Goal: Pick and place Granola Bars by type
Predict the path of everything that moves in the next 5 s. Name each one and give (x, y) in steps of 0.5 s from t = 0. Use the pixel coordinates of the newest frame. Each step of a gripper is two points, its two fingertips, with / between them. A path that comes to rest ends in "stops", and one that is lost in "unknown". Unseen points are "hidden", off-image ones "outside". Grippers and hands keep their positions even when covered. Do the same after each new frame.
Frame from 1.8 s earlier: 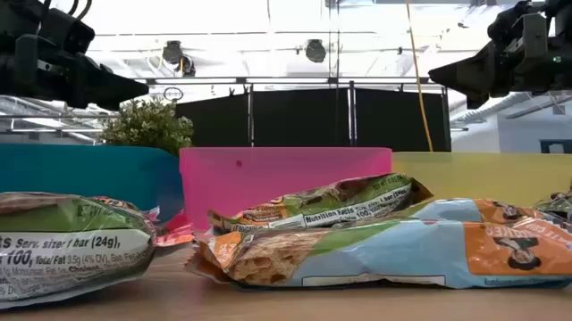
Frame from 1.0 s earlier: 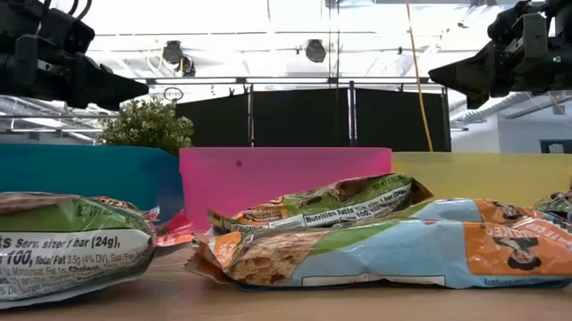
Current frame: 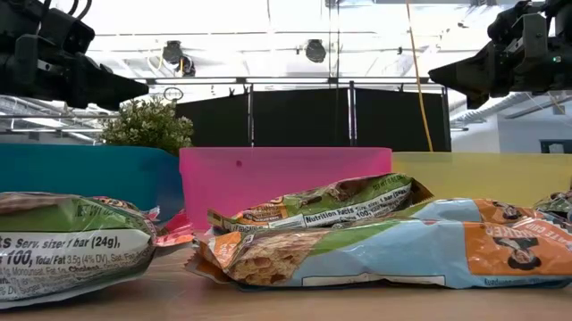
robot's left gripper: (150, 92)/(146, 91) (150, 92)/(147, 91) (150, 92)/(146, 91) (150, 92)/(146, 91) (150, 92)/(147, 91) (150, 92)/(146, 91) (149, 94)/(146, 91) (152, 105)/(149, 103) (148, 85)/(146, 82) (162, 59)/(159, 57) (148, 23)/outside
robot's right gripper: (436, 88)/(436, 88) (436, 88)/(436, 88) (436, 88)/(436, 88) (436, 88)/(436, 88) (436, 88)/(436, 88) (436, 86)/(436, 86) (437, 67)/(437, 67) (436, 90)/(436, 90) stops

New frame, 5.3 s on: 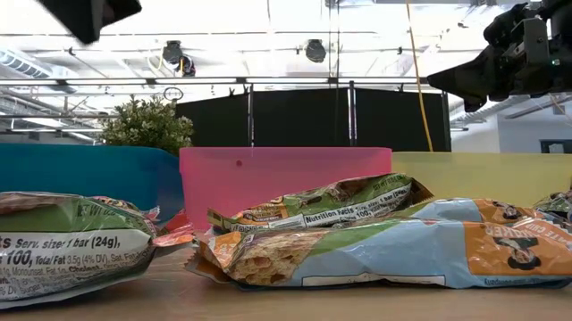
red and blue granola bar: (64, 223) (64, 223) (64, 223) (66, 223) (68, 223) (64, 208) (45, 119) (59, 66) hidden hidden hidden
robot's left gripper: (99, 51)/outside (103, 173)/(38, 174) (70, 210)/outside (47, 248)/outside (96, 236)/(35, 255) (70, 269)/(35, 282) (41, 142)/(24, 136) (91, 67)/(86, 65) (107, 139)/(104, 139) (100, 203)/(96, 204) (99, 210)/(91, 211)
robot's right gripper: (435, 94)/(435, 94) (434, 93)/(434, 93) (433, 101)/(433, 101) (431, 105)/(431, 105) (429, 97)/(429, 97) stops

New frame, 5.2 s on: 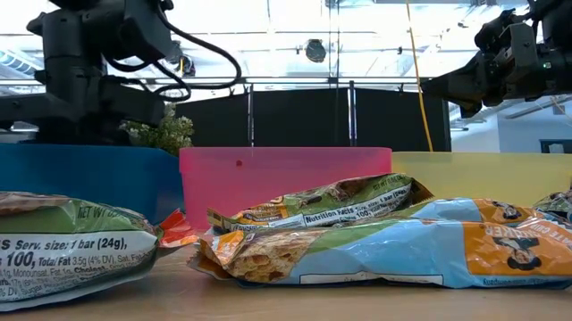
red and blue granola bar: hidden hidden hidden hidden hidden hidden hidden (36, 218) (27, 18) (49, 54) (139, 99)
robot's left gripper: (94, 210)/(74, 214) (142, 126)/(123, 123) (150, 57)/(132, 40) (88, 115)/(79, 112) (96, 124)/outside (58, 223)/outside (21, 286)/outside outside outside (73, 68)/(65, 65) (146, 103)/(143, 104)
robot's right gripper: (429, 101)/(429, 101) (429, 101)/(429, 101) (429, 103)/(429, 103) (429, 103)/(429, 103) (429, 104)/(429, 104) (429, 107)/(429, 107) (429, 108)/(429, 108) (429, 108)/(429, 108) (429, 108)/(429, 108) (429, 109)/(429, 109) (430, 114)/(430, 114)

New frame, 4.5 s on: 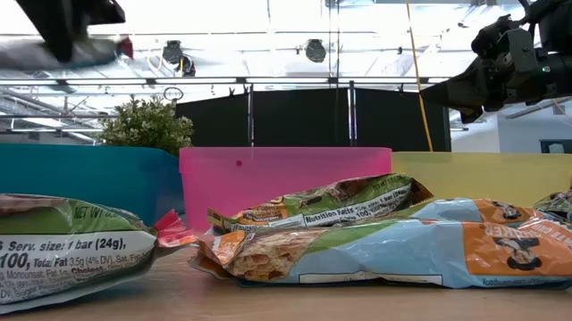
red and blue granola bar: (49, 54) (139, 99) hidden hidden hidden hidden hidden hidden hidden hidden hidden
robot's left gripper: (73, 68)/(65, 65) (146, 103)/(143, 104) (98, 184)/(92, 186) (93, 195)/(83, 198) (113, 145)/(89, 148) (145, 73)/(125, 59) (111, 18)/(109, 16) (28, 87)/(26, 86) outside outside (49, 124)/(38, 123)
robot's right gripper: (429, 109)/(429, 109) (430, 114)/(430, 114) (429, 114)/(429, 114) (429, 113)/(429, 113) (428, 107)/(428, 107) (428, 107)/(428, 107) (428, 107)/(428, 107) (429, 109)/(429, 109) (425, 107)/(425, 107) (358, 7)/(358, 7) outside

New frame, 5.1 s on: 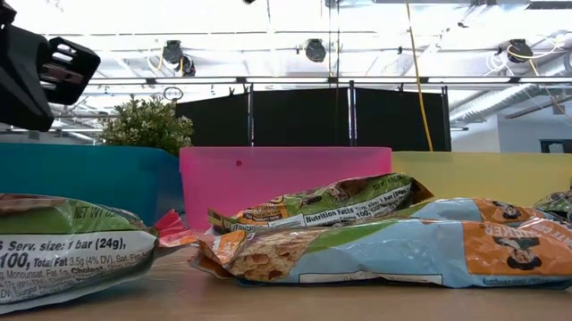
green and red granola bar: (63, 250) (63, 250) (63, 250) (60, 249) (63, 219) (82, 149) (101, 79) (111, 59) (106, 112) (107, 132) hidden
robot's left gripper: (43, 126)/(35, 125) (31, 125)/(11, 123) (41, 117)/(33, 116) (56, 42)/(43, 34) (45, 23)/(33, 17) outside outside outside outside outside outside
robot's right gripper: outside outside outside outside/(22, 280) outside outside (147, 24)/(149, 29) (123, 88)/(125, 91) (121, 133)/(124, 134) (125, 142)/(128, 145) (125, 142)/(131, 147)

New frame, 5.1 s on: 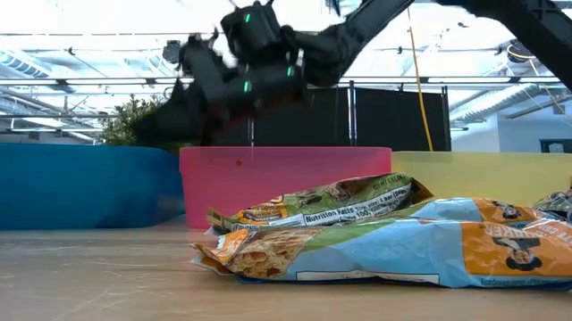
orange and blue granola bar: (398, 254) (398, 254) (398, 254) (398, 254) (398, 254) (398, 254) (401, 249) (406, 239) (395, 260) (371, 265) (375, 260)
robot's left gripper: outside outside outside outside (72, 13)/(64, 8) (158, 20)/(154, 15) (296, 31)/(293, 21) (290, 205)/(259, 179) (305, 238)/(295, 256) (247, 288)/outside (229, 293)/(197, 305)
robot's right gripper: (127, 123)/(133, 130) outside outside (416, 26)/(416, 26) (423, 39)/(423, 39) (434, 13)/(434, 13) (422, 39)/(422, 39) (422, 38)/(422, 38) (422, 37)/(422, 37) (421, 41)/(421, 41) (421, 44)/(421, 44)

